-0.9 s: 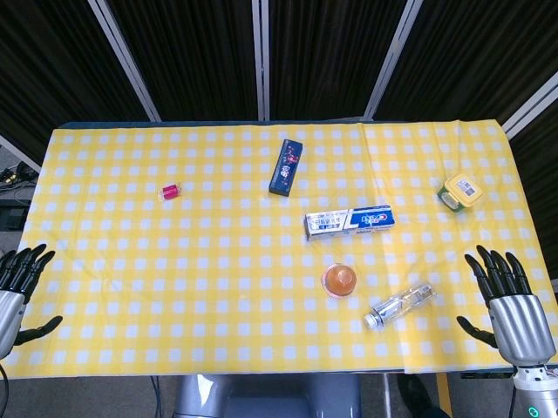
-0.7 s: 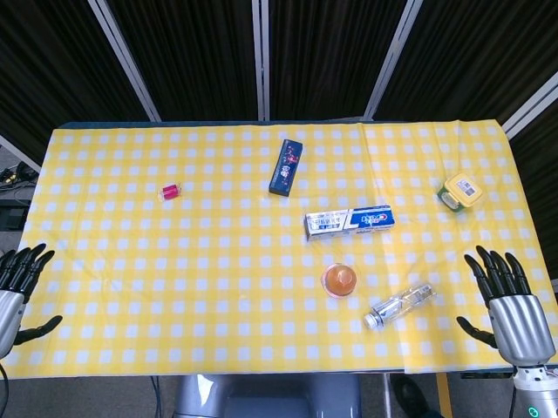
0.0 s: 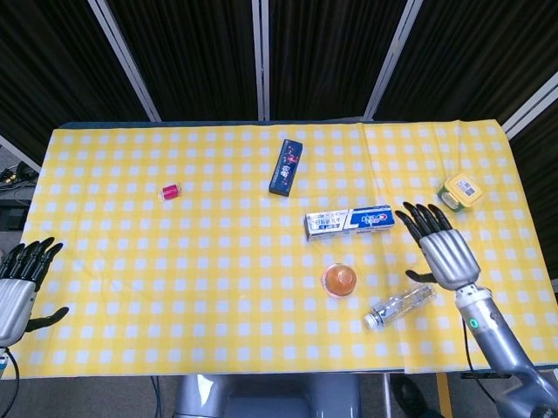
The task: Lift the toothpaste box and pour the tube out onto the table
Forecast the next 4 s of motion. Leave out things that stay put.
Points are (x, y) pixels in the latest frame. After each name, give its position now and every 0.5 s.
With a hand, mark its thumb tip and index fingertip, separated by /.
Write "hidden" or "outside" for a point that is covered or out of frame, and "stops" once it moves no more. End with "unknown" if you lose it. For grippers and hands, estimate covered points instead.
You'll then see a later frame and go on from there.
blue and white toothpaste box: (350, 222) (350, 222) (350, 222) (345, 215) (339, 199) (335, 170) (344, 169) (346, 208) (322, 237)
toothpaste tube: hidden hidden hidden hidden hidden (289, 206) (241, 215) (232, 206) (231, 206)
left hand: (68, 309)/(62, 245) (64, 300)/(55, 236) (64, 298)/(54, 233) (65, 298)/(55, 233) (65, 302)/(54, 235) (64, 304)/(53, 237) (65, 305)/(55, 238) (68, 305)/(60, 239) (69, 305)/(62, 239)
right hand: (406, 273)/(396, 212) (353, 243)/(339, 192) (345, 239)/(333, 206) (342, 230)/(328, 200) (334, 221)/(314, 196) (336, 194)/(296, 189) (341, 191)/(304, 187) (343, 226)/(322, 195) (333, 251)/(306, 201)

